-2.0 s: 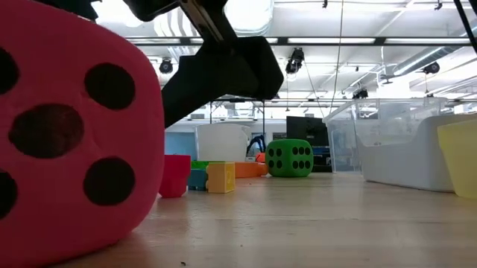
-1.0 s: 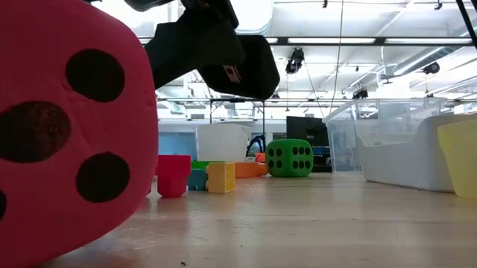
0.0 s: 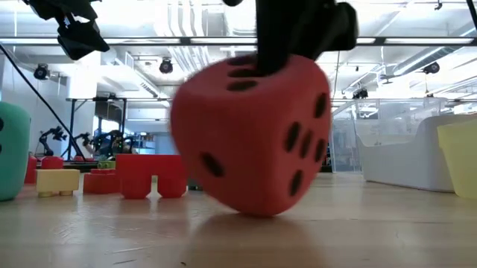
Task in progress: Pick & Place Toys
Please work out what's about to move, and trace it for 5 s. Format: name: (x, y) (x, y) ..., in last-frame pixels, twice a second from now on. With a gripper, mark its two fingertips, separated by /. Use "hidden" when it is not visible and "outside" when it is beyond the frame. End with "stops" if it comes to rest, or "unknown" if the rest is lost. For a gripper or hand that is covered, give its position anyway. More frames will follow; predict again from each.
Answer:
red foam die: (251, 134) (313, 129) (327, 137) (326, 141) (319, 143) (327, 154) (327, 154) (325, 154) (317, 152) (310, 127) (310, 77)
robot's right gripper: (277, 86)/(287, 95) (329, 97)/(331, 97) (344, 117)/(341, 114) (342, 115)/(333, 108) (320, 120)/(309, 107) (324, 141)/(310, 120) (327, 163)/(312, 136) (321, 168)/(309, 141) (319, 163)/(315, 149) (314, 111)/(315, 108) (301, 34)/(304, 36)

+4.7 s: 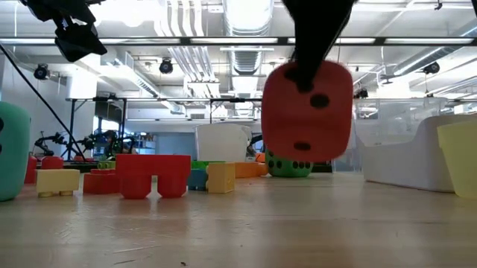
red foam die: (307, 111) (312, 55) (325, 49) (343, 77) (359, 106) (376, 134) (370, 140) (367, 147) stops
robot's right gripper: (307, 82)/(308, 82) (309, 16)/(313, 18) (326, 29)/(331, 30) (336, 54)/(341, 54) (361, 86)/(366, 84) (367, 119)/(370, 117) (361, 128)/(363, 127) (361, 132)/(363, 132) (364, 135)/(365, 136) (361, 134)/(365, 136) (357, 132)/(366, 135)

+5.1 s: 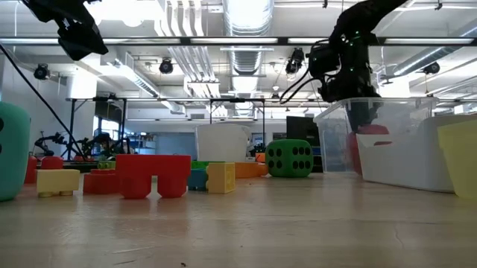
large red two-stud block: (153, 175) (153, 175) (153, 175) (153, 175) (153, 175) (153, 175) (153, 175) (153, 175) (153, 175) (153, 154) (148, 48)
robot's left gripper: (106, 53)/(91, 25) (106, 52)/(91, 24) (106, 52)/(91, 24) (108, 53)/(94, 26) (124, 48)/(113, 24) (144, 36)/(131, 8) (157, 97)/(136, 78) (163, 148)/(143, 147) (160, 171)/(144, 178) (150, 184)/(141, 188) (150, 124)/(137, 114)
robot's right gripper: (355, 129)/(364, 133) (351, 117)/(361, 119) (330, 89)/(341, 92) (289, 65)/(299, 72) (279, 71)/(277, 77) (293, 60)/(290, 67) (305, 67)/(300, 74) (311, 58)/(305, 66) (327, 19)/(320, 35) outside/(331, 19) outside

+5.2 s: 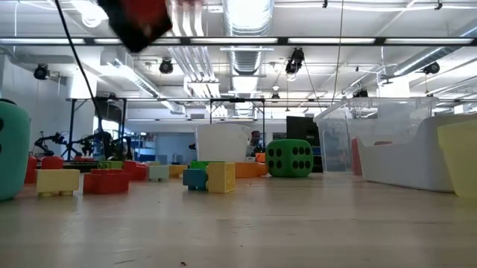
robot's left gripper: (162, 7)/outside outside outside outside outside outside outside (132, 44)/outside (117, 62)/(107, 28) stops

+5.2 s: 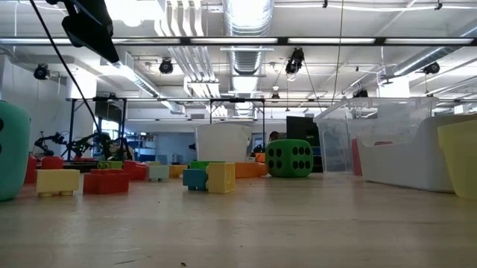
robot's left gripper: (117, 62)/(108, 27) (118, 61)/(109, 27) (117, 62)/(107, 29) (137, 60)/(138, 40) (155, 69)/(143, 52) (83, 98)/(60, 68) outside outside outside outside outside
robot's right gripper: outside outside outside outside outside/(416, 6) (414, 20)/(414, 41) (415, 28)/(412, 51) (416, 25)/(409, 48) (421, 23)/(403, 44) (420, 21)/(397, 41) (420, 16)/(395, 38)

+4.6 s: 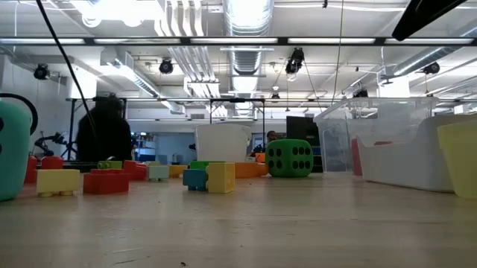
robot's right gripper: (420, 20)/(397, 40) (420, 16)/(395, 38) (420, 15)/(394, 38) (420, 14)/(394, 38) (420, 10)/(392, 35) (420, 10)/(392, 35) outside/(383, 22) outside outside outside outside

